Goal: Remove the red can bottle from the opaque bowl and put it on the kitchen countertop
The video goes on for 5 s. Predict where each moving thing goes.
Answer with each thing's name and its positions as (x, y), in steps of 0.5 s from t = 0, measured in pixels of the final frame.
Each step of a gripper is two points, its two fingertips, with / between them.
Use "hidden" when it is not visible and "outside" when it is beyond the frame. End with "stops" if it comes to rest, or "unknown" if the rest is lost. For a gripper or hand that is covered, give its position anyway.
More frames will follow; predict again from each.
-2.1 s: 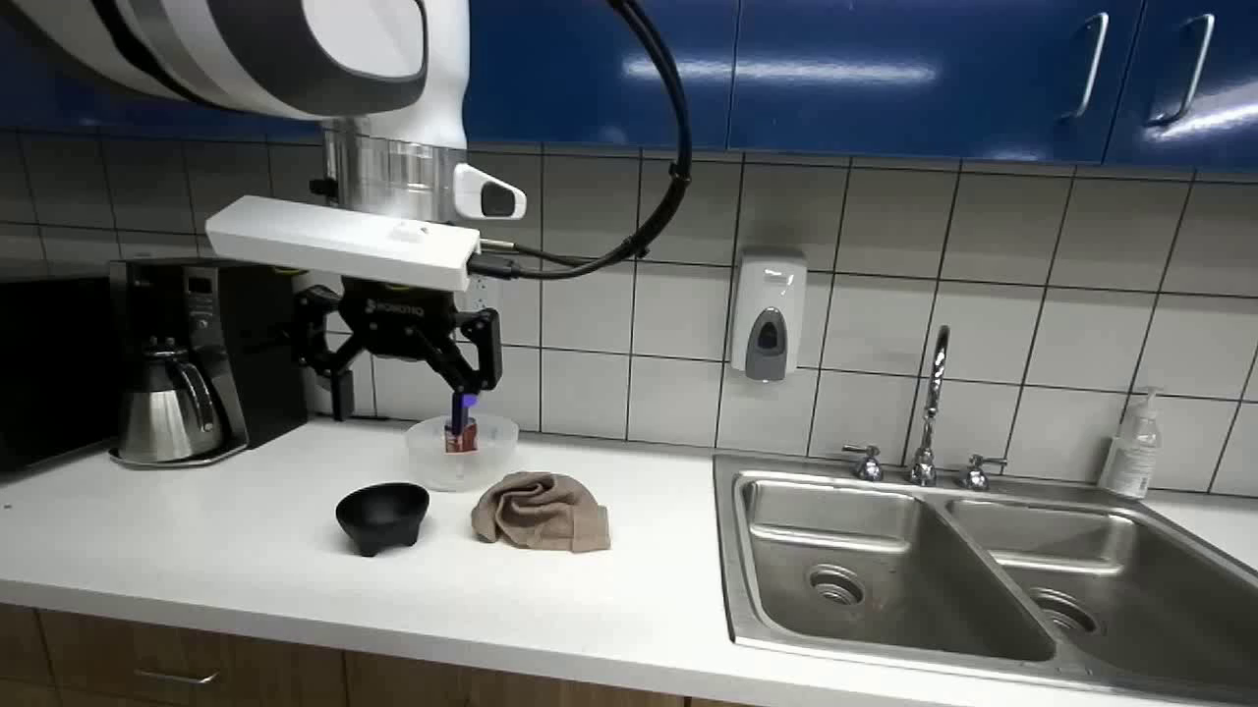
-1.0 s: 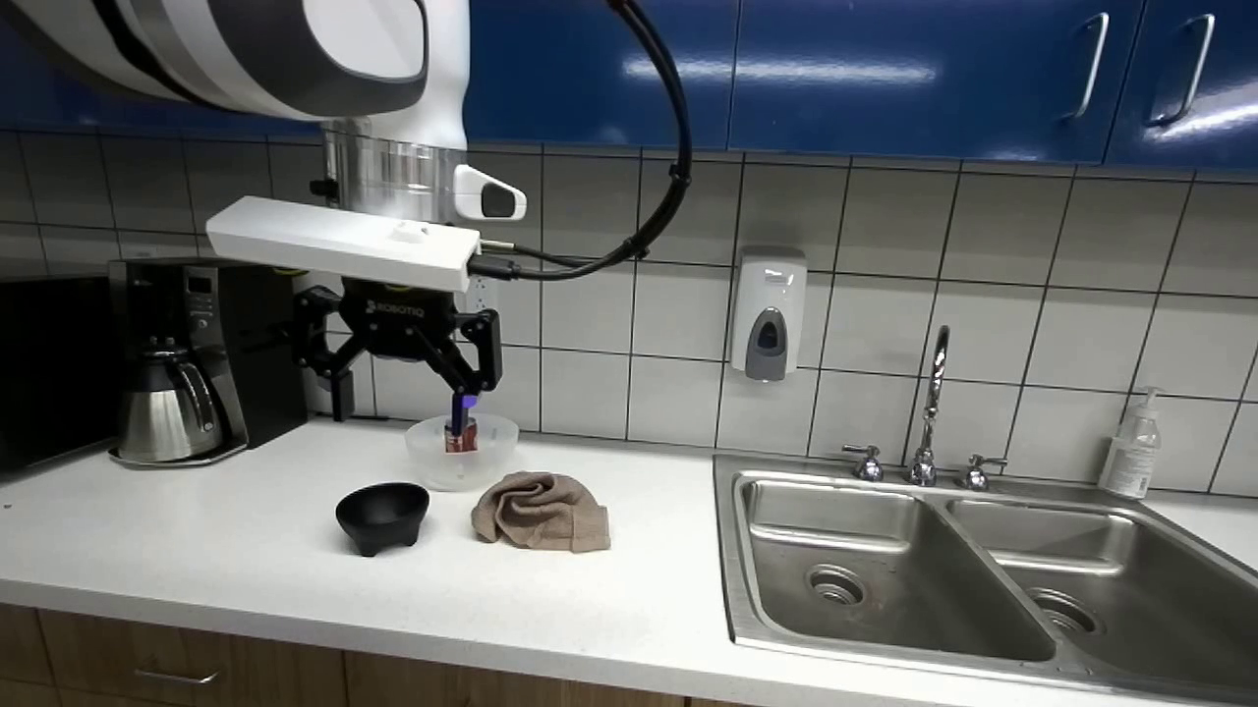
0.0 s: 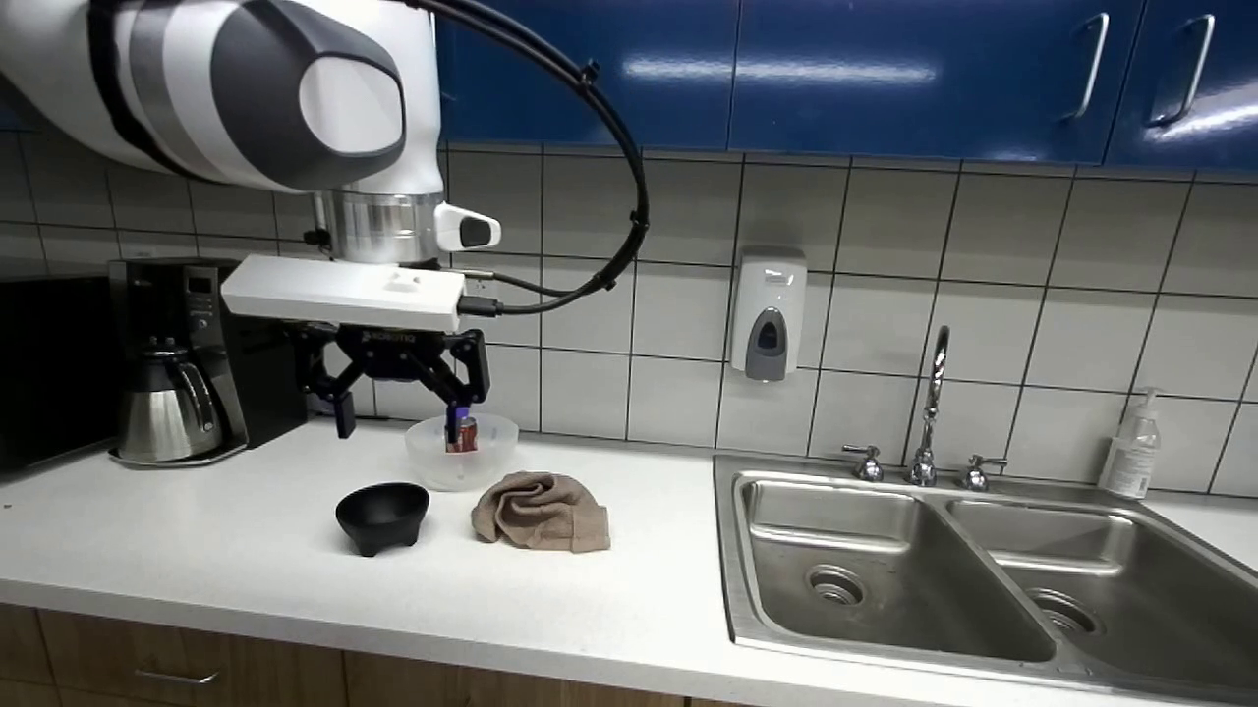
gripper: (453, 437)/(353, 436) (464, 445)/(376, 451) (478, 444)/(401, 451) (485, 439)/(417, 444) (496, 431)/(437, 434) (495, 426)/(442, 426) (493, 422)/(443, 421) (488, 425)/(440, 424) (486, 433)/(440, 431) stops

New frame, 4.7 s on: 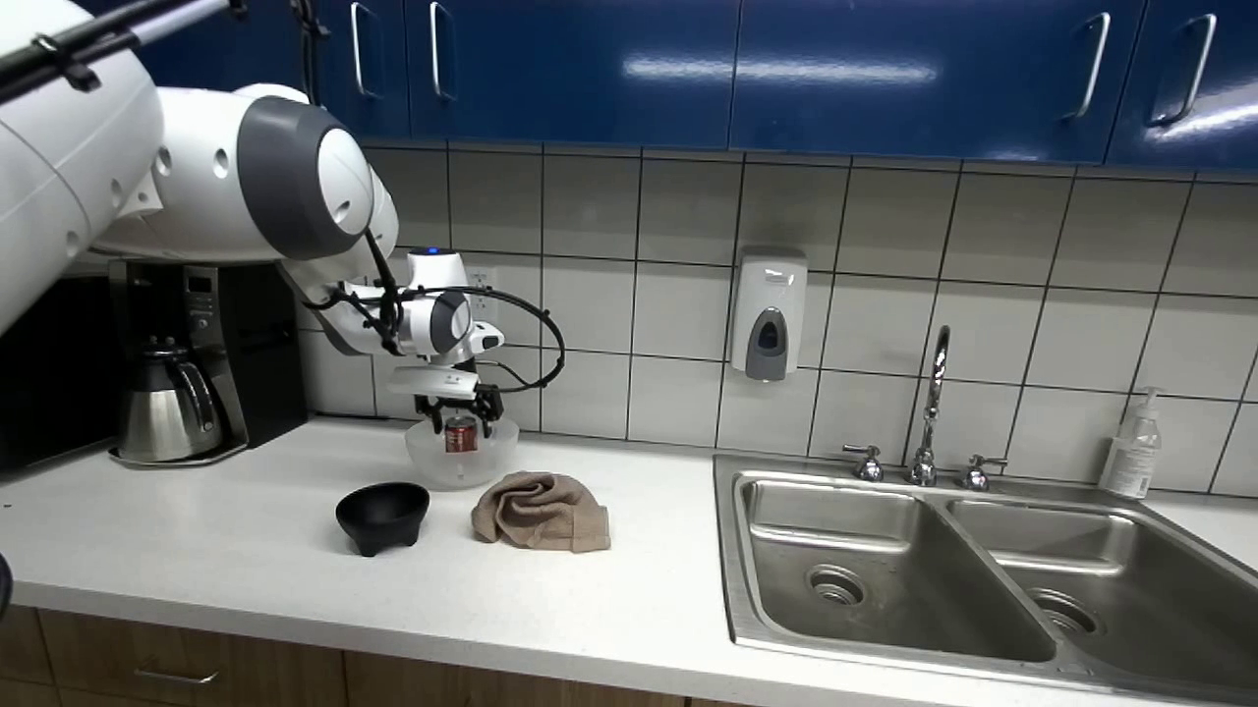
red soda can: (460, 444) (460, 444) (460, 444) (461, 444) (463, 443) (465, 440) (471, 428) (478, 409) (470, 398) (474, 395) (494, 400)
gripper: (487, 435)/(442, 432) (487, 440)/(442, 437) (487, 440)/(442, 438) (487, 440)/(441, 438) (480, 443)/(449, 441) (480, 442)/(450, 440) (487, 427)/(457, 425) (495, 406)/(465, 403) (486, 394)/(456, 392) (485, 385)/(454, 385) (511, 396)/(478, 397)

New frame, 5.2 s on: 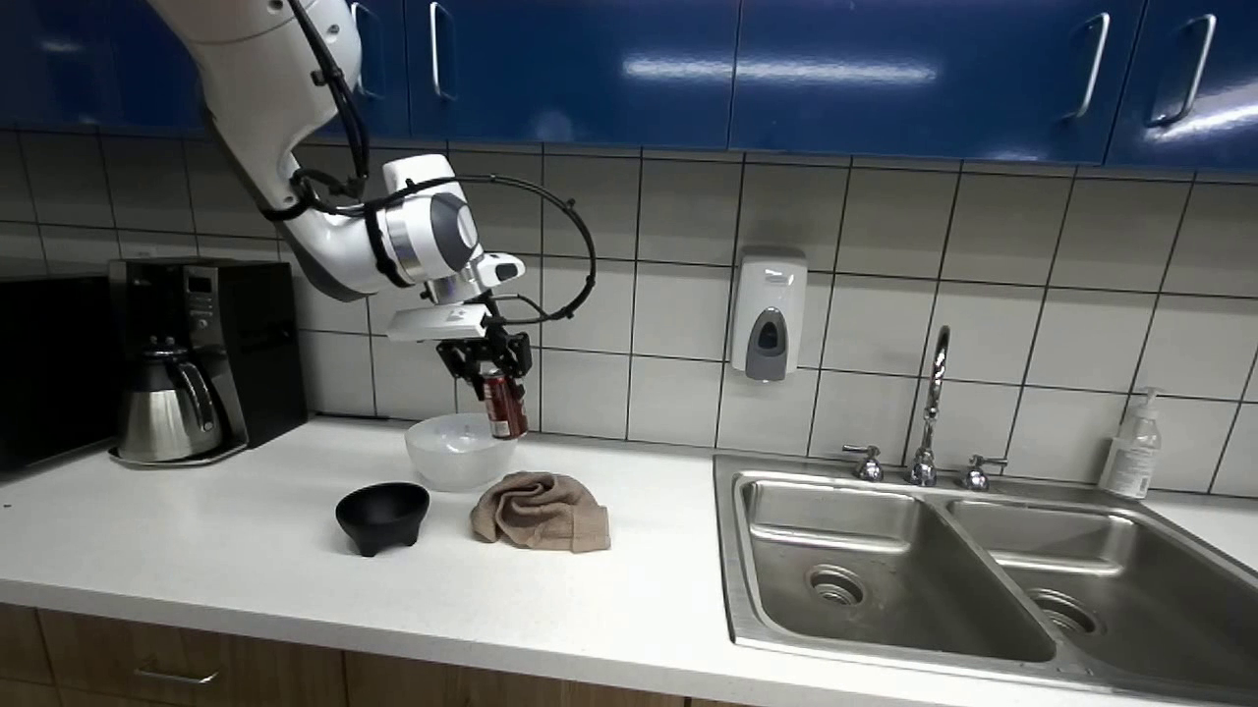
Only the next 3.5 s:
red soda can: (505, 405) (501, 414) (519, 468) (534, 523) (532, 549) stops
gripper: (520, 396)/(486, 398) (517, 404)/(482, 405) (548, 465)/(510, 465) (554, 513)/(515, 509) (551, 546)/(512, 538) (554, 549)/(515, 542) (563, 538)/(504, 528) (582, 477)/(523, 470)

